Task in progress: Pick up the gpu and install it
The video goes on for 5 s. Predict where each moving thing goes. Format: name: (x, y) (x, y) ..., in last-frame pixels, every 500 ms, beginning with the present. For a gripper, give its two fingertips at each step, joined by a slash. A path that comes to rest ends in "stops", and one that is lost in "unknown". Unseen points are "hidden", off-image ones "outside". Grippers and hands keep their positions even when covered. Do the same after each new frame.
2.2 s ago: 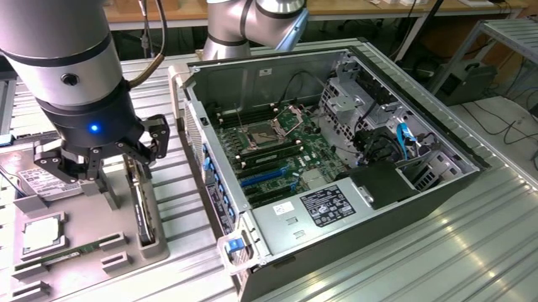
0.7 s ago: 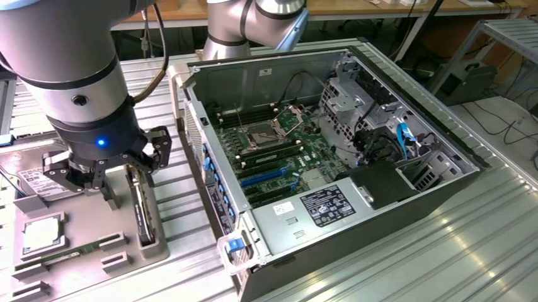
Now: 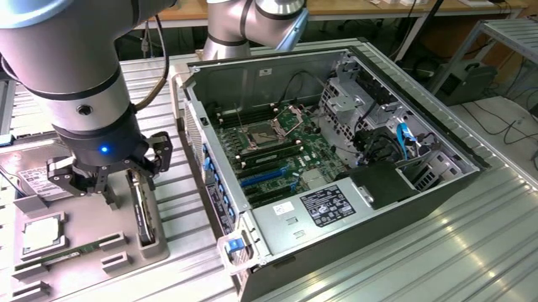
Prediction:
gripper: (150, 186)/(113, 198) (151, 188)/(114, 200) (152, 190)/(115, 202) (152, 191)/(115, 203) (153, 193)/(117, 204) (154, 194)/(119, 205) (156, 195)/(120, 207) (156, 198)/(122, 209) stops

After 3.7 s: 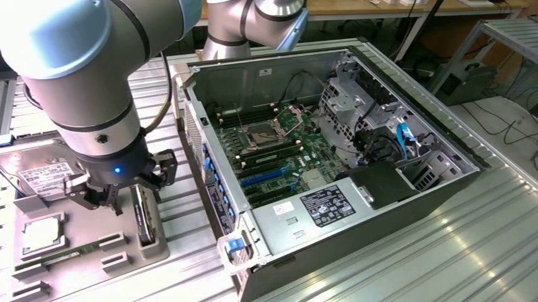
gripper: (156, 198)/(122, 210) (156, 197)/(122, 209) (157, 199)/(123, 211) (158, 202)/(125, 213) (158, 203)/(125, 215) (158, 203)/(125, 215) (156, 204)/(128, 214) (154, 205)/(130, 214) (152, 206)/(133, 213) stops

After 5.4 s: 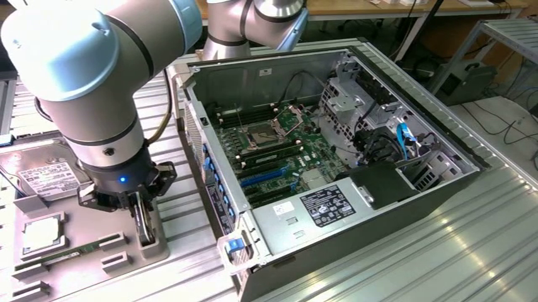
graphics card: (140, 204) (138, 197) (135, 189) (132, 182) (130, 178) (129, 173) (127, 169) (126, 167) (126, 167) (125, 166) (123, 160)
gripper: (149, 207)/(136, 212) (151, 206)/(139, 210) (145, 190)/(132, 194) (143, 184)/(130, 187) (139, 172)/(125, 176) (139, 171)/(125, 174) (137, 167)/(123, 171) (137, 168)/(123, 171) (138, 172)/(124, 176) (137, 169)/(122, 173) (135, 164)/(120, 168)

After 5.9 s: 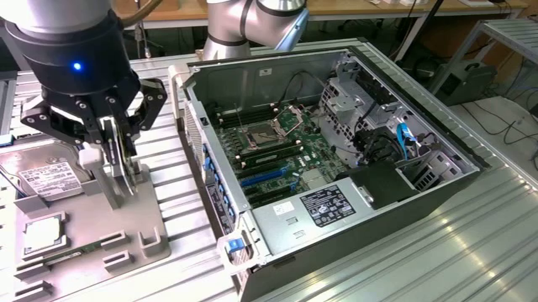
graphics card: (119, 149) (116, 140) (113, 133) (110, 124) (105, 116) (102, 109) (105, 107) (108, 105) (112, 103) (120, 102) (127, 101)
gripper: (131, 152)/(115, 156) (128, 144)/(112, 148) (126, 137)/(108, 141) (123, 128)/(105, 132) (120, 120)/(101, 124) (117, 112)/(98, 115) (116, 109)/(96, 113) (120, 108)/(101, 112) (127, 107)/(108, 111) (134, 106)/(115, 109) (141, 105)/(123, 108)

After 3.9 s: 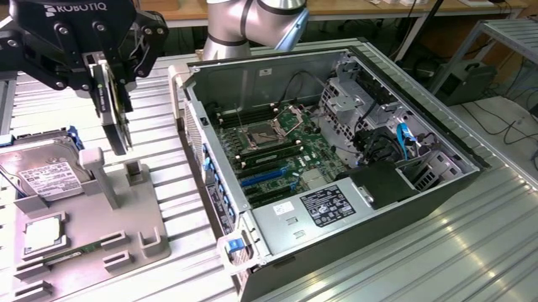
graphics card: (111, 103) (118, 102) (126, 101) (133, 100) (141, 99) (148, 97) (155, 96) (162, 95) (170, 94) (177, 93) (186, 91)
gripper: (126, 107)/(107, 111) (133, 106)/(114, 110) (140, 105)/(121, 108) (146, 104)/(128, 107) (152, 103)/(134, 106) (158, 102)/(141, 105) (164, 101)/(147, 104) (170, 100)/(153, 103) (176, 99)/(159, 102) (182, 98)/(166, 101) (190, 97)/(174, 100)

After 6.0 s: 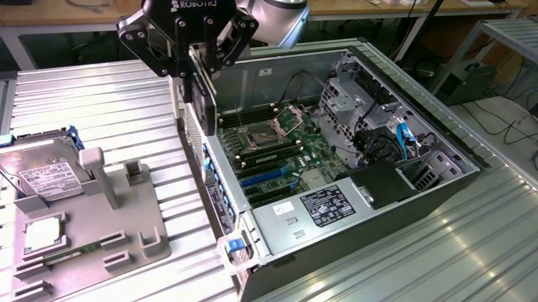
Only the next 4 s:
graphics card: (203, 90) (210, 89) (218, 88) (226, 87) (235, 86) (241, 86) (247, 85) (254, 84) (262, 83)
gripper: (205, 94)/(189, 97) (211, 93)/(196, 96) (218, 92)/(203, 95) (225, 91)/(210, 94) (232, 90)/(218, 93) (237, 89)/(223, 92) (243, 88)/(230, 91) (250, 87)/(237, 90) (257, 86)/(244, 88)

